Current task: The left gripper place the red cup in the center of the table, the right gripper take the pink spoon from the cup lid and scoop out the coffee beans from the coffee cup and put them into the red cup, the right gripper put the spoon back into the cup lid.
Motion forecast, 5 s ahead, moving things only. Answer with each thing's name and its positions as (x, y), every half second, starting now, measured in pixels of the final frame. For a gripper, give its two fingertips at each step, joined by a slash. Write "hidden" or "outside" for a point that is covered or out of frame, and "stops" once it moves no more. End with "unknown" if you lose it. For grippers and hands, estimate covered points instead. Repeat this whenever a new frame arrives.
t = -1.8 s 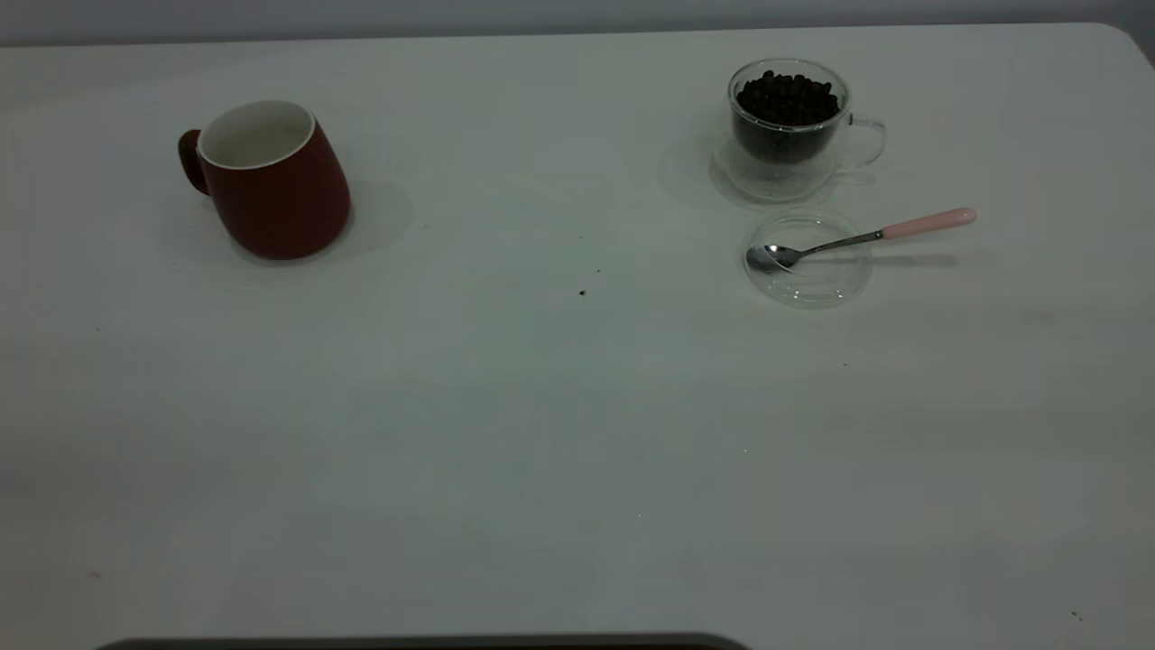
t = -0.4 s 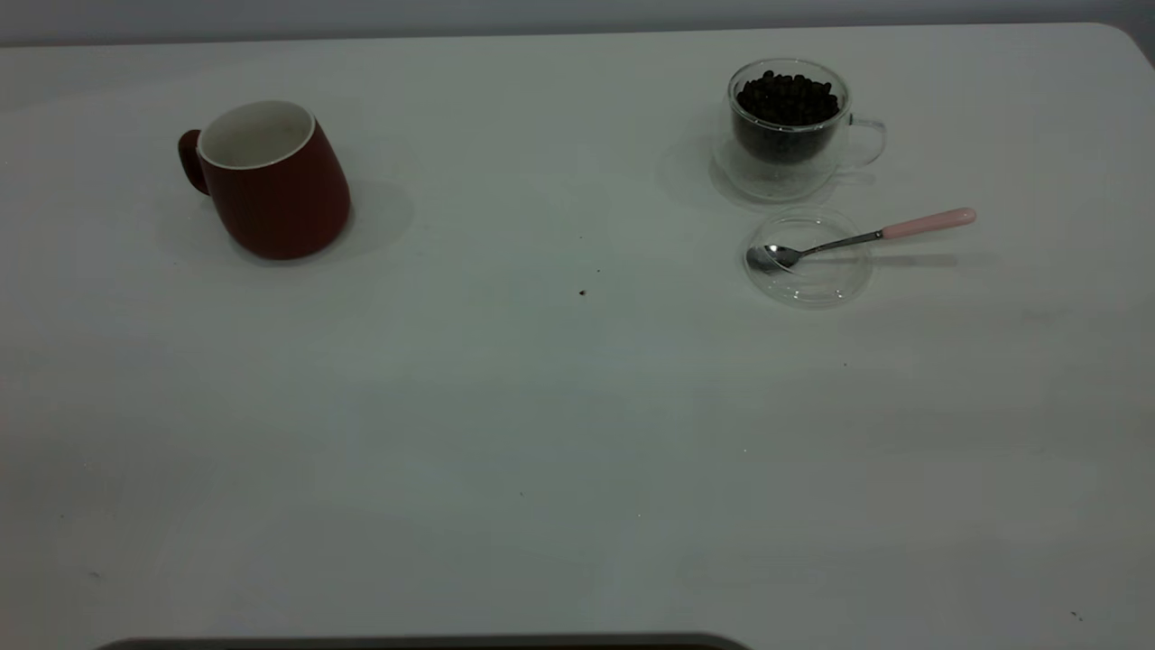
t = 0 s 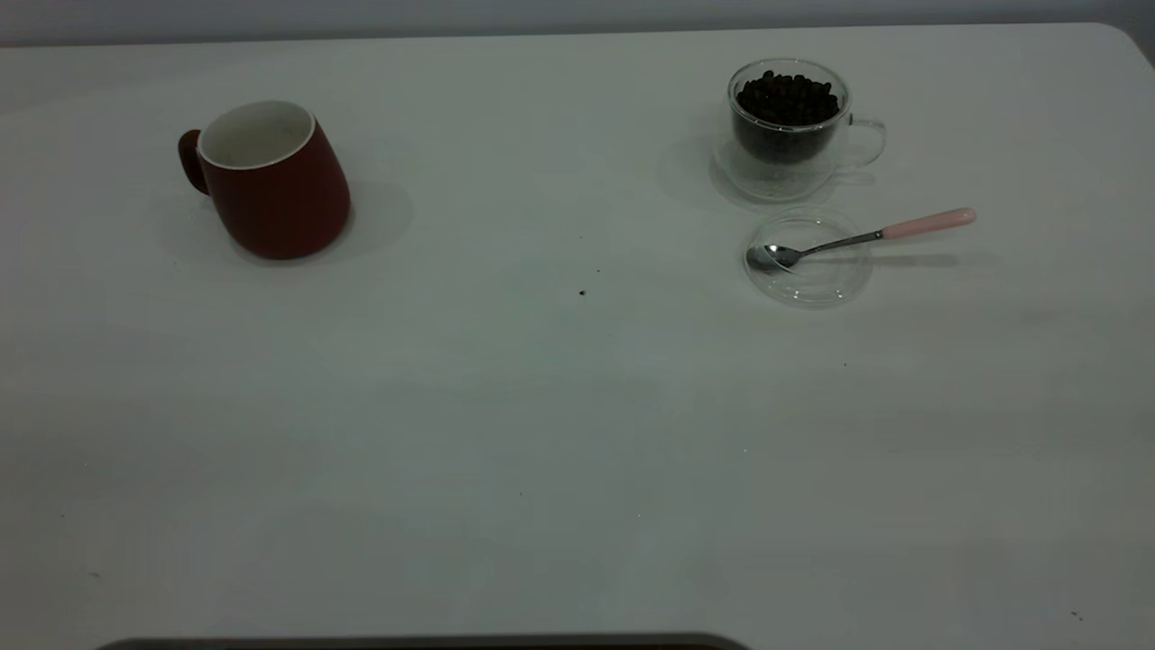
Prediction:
red cup: (271, 181) (271, 181) (271, 181) (271, 181) (271, 181) (275, 180) (307, 172) (406, 168) (473, 177) (484, 179) (484, 179)
robot's left gripper: outside outside outside (9, 83)/(86, 113) (61, 46)/(105, 92) (164, 96)/(169, 150) (226, 144)/(230, 195) (348, 146)/(350, 198) (420, 150)/(421, 204) (285, 1)/(303, 52) outside

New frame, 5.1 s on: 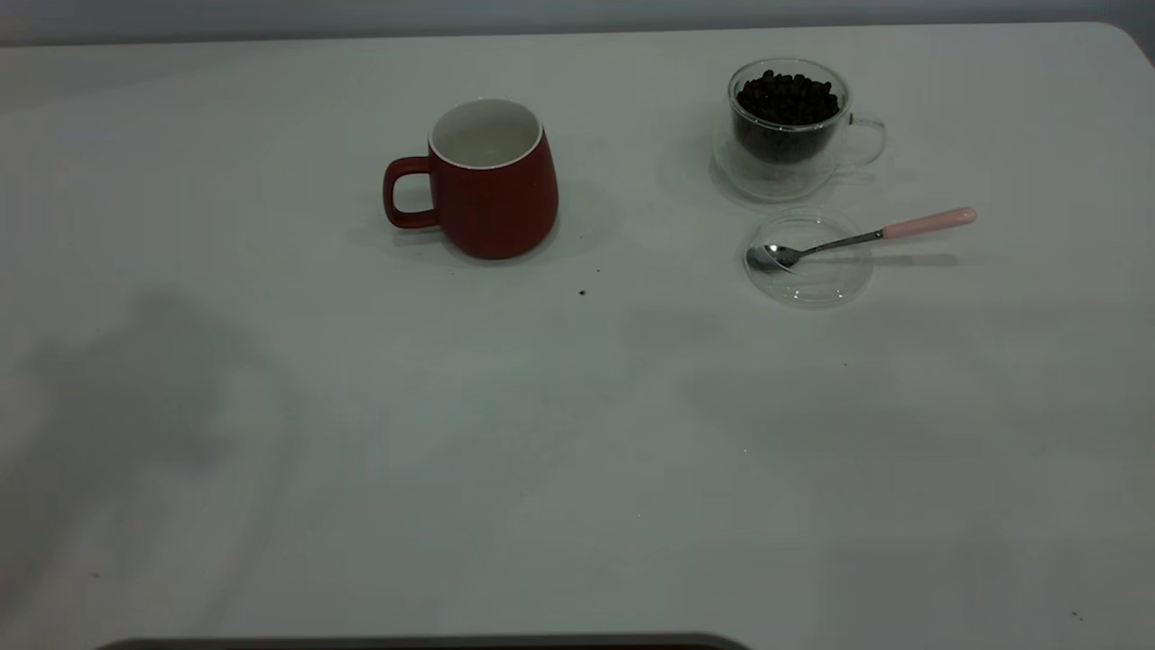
robot's right gripper: outside outside outside outside outside outside outside outside (1001, 82)/(1055, 96) (1007, 140)/(1045, 167) (975, 189)/(1000, 222)

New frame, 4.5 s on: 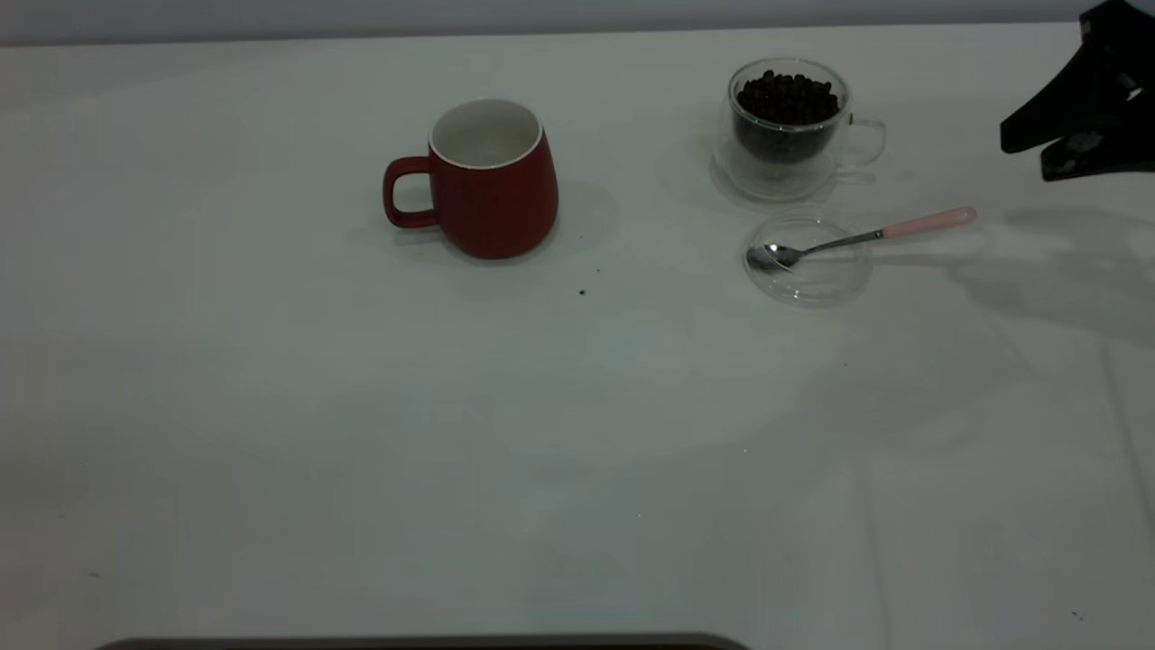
pink-handled spoon: (861, 238) (861, 238) (861, 238) (860, 238) (857, 237) (860, 230) (879, 87) (877, 49) (870, 70) (879, 74) (880, 64)
robot's right gripper: (1008, 138)/(1046, 166) (977, 187)/(1002, 219) (953, 210)/(974, 244) (918, 204)/(939, 235) (918, 213)/(936, 239) (924, 215)/(928, 223) (998, 61)/(1003, 70) (943, 7)/(950, 14) (923, 55)/(929, 63) (939, 57)/(945, 66) (952, 47)/(957, 57)

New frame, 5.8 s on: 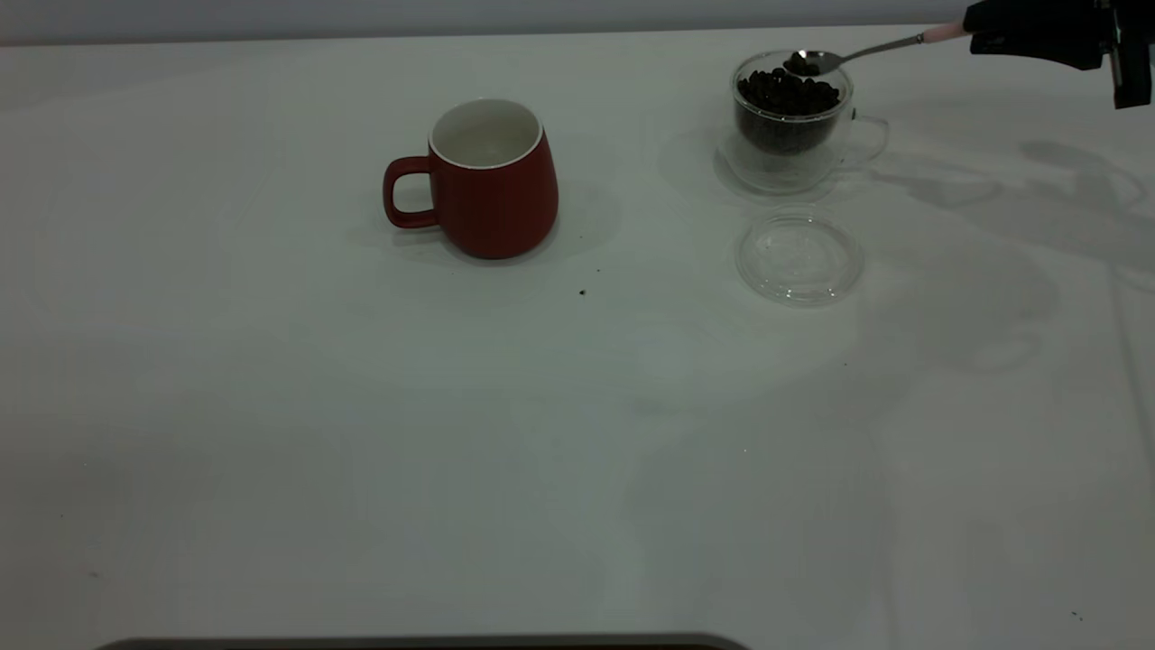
pink-handled spoon: (892, 45) (873, 46) (824, 37) (730, 27) (650, 39) (573, 47) (671, 33) (829, 122) (892, 180) (939, 160) (987, 140)
clear glass lid: (799, 258) (799, 258) (799, 258) (799, 258) (799, 258) (799, 258) (799, 258) (799, 258) (815, 256) (848, 251) (881, 245)
robot's right gripper: (974, 27)/(977, 39) (949, 35)/(950, 49) (909, 45)/(909, 59) (739, 10)/(742, 25) (630, 75)/(637, 87) (639, 17)/(647, 23) outside (975, 92)/(980, 98) (939, 185)/(945, 193) (926, 195)/(931, 204) (1043, 97)/(1048, 107)

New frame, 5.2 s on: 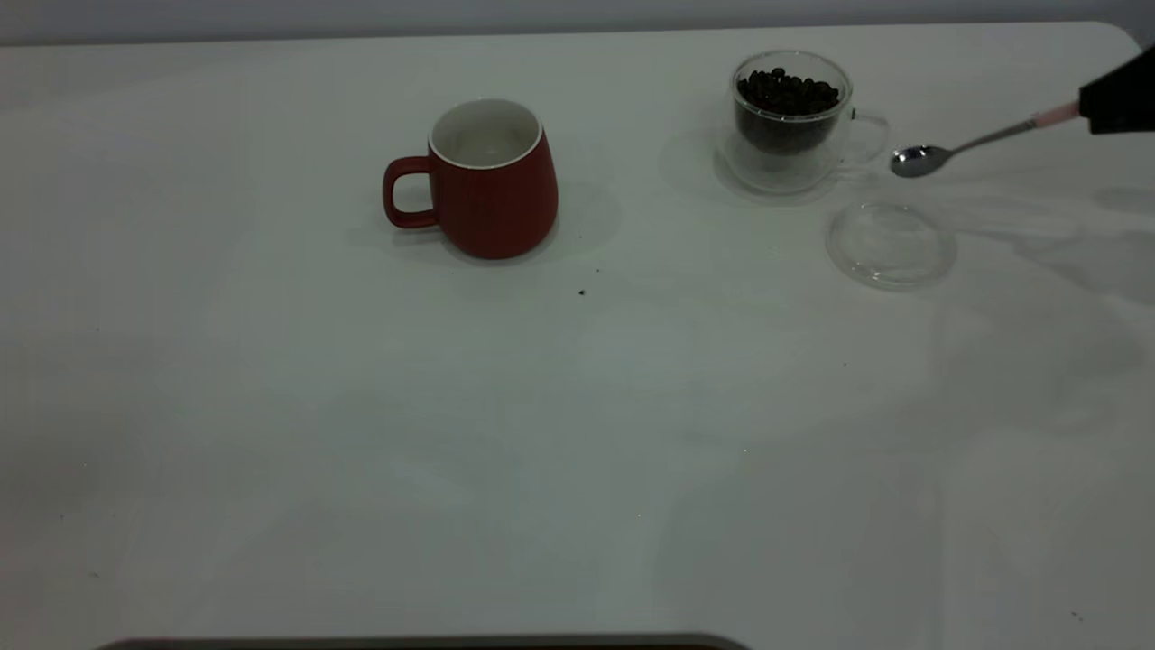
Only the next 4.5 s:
pink-handled spoon: (1002, 134) (972, 203) (881, 204) (860, 211) (861, 216) (863, 221) stops
clear glass lid: (892, 244) (892, 244) (833, 237) (813, 237) stops
robot's right gripper: (1086, 109)/(1091, 119) (1053, 187)/(1059, 196) (944, 181)/(950, 189) (927, 187)/(934, 197) (922, 190)/(943, 216) (930, 202)/(969, 235) (936, 127)/(978, 155) (920, 55)/(954, 70) outside outside

